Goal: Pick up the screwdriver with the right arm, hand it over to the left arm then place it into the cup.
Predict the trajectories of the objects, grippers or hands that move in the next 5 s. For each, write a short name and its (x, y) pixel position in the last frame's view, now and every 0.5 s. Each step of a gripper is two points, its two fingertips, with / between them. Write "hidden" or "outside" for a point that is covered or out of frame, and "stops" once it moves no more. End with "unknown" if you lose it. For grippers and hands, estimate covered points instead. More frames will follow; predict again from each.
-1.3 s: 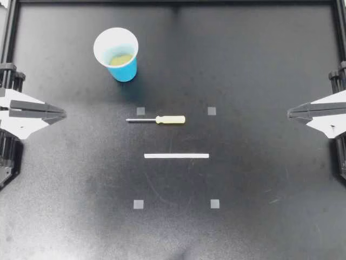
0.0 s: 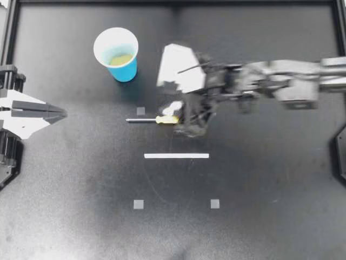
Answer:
yellow-handled screwdriver: (157, 120) (157, 120) (157, 119) (157, 119) (156, 123) (155, 128) (151, 130) (145, 131) (139, 131) (138, 131) (134, 134)
robot's left gripper: (57, 114)/(57, 117) (58, 116)/(58, 119) (58, 116)/(58, 119) (58, 116)/(58, 119) (59, 109)/(58, 129) (73, 100)/(70, 137) (95, 98)/(91, 134) (129, 107)/(124, 143) (128, 116)/(125, 134) (127, 123)/(127, 127) (126, 124)/(126, 128)
robot's right gripper: (161, 114)/(166, 86) (159, 125)/(164, 98) (159, 129)/(163, 102) (160, 123)/(162, 112) (160, 120)/(161, 114) (156, 140)/(156, 134) (165, 136)/(165, 129) (155, 137)/(155, 130) (150, 136)/(150, 130) (148, 136)/(148, 129) (147, 152)/(147, 113)

